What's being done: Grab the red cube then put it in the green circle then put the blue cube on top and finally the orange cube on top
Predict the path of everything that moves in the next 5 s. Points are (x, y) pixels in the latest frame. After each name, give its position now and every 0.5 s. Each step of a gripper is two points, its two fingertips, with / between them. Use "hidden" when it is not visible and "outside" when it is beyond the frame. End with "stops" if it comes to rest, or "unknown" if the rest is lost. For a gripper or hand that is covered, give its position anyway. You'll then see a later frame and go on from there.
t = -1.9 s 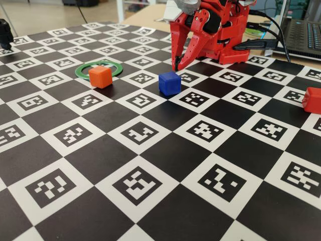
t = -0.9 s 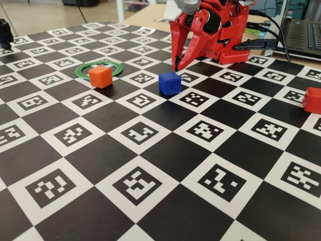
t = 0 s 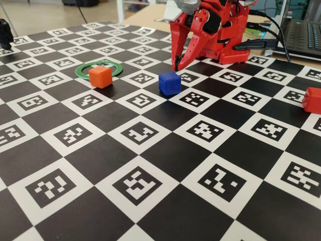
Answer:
red robot gripper: (179, 70)/(175, 70) (185, 31)/(181, 31) (188, 8)/(186, 8) outside outside outside (304, 83)/(320, 76) (301, 106)/(320, 95) (301, 110)/(320, 97) (312, 116)/(317, 95) (319, 120)/(314, 94)

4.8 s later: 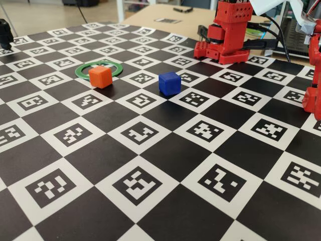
red cube: (314, 100) (315, 102) (315, 102) (312, 92) (269, 46) (137, 10) (104, 12) (102, 38) (98, 55) (99, 60) (100, 62)
red robot gripper: (318, 119)/(315, 94) (320, 120)/(313, 95) (319, 122)/(313, 97) (312, 107)/(310, 88) (266, 60)/(270, 45) (126, 20)/(143, 10) (91, 20)/(111, 13) (92, 47)/(110, 40) (86, 63)/(105, 57) (88, 68)/(106, 62) (89, 70)/(107, 63)

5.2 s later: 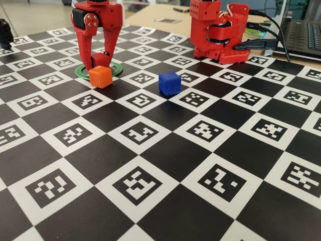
red robot gripper: (90, 70)/(108, 64) (87, 71)/(108, 64) (78, 68)/(106, 61) (64, 39)/(101, 36) (80, 10)/(120, 7) (129, 47)/(163, 35) (143, 68)/(179, 56) (142, 88)/(177, 75) (144, 92)/(180, 79) (144, 93)/(182, 83) (143, 93)/(182, 85)

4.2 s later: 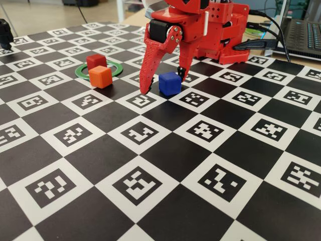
blue cube: (170, 84) (170, 84) (170, 84) (166, 77) (159, 59) (144, 40) (119, 20) (101, 24) (96, 39) (96, 45) (97, 48)
red robot gripper: (144, 94)/(181, 81) (143, 93)/(182, 84) (143, 92)/(183, 86) (141, 85)/(179, 80) (140, 68)/(170, 61) (130, 49)/(154, 41) (105, 29)/(127, 21) (89, 33)/(109, 25) (84, 47)/(104, 40) (84, 53)/(103, 47) (86, 56)/(104, 50)

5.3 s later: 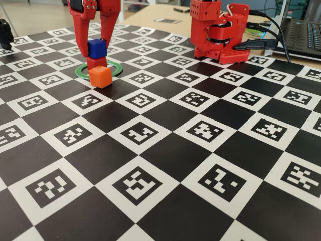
orange cube: (100, 77) (100, 77) (100, 77) (100, 77) (100, 77) (100, 77) (100, 77) (100, 77) (101, 77) (102, 66) (91, 22)
red robot gripper: (86, 57)/(104, 50) (76, 54)/(106, 49) (68, 40)/(109, 37) (67, 34)/(114, 32) (71, 65)/(119, 60) (70, 82)/(116, 75) (67, 85)/(112, 77) (74, 87)/(112, 78) (84, 89)/(112, 78) (92, 76)/(111, 68) (77, 30)/(100, 23)

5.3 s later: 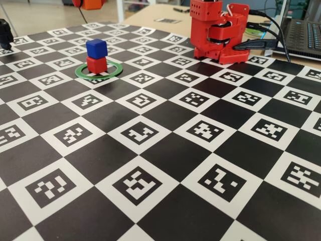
orange cube: (91, 1) (96, 13) (98, 28) (95, 30) (96, 33) stops
red robot gripper: (78, 7)/(100, 2) (84, 22)/(104, 16) (87, 36)/(106, 30) (84, 37)/(103, 32) (82, 39)/(105, 33) (70, 32)/(107, 30) outside outside (168, 51)/(165, 51) (172, 58)/(168, 59) (175, 66)/(171, 66)

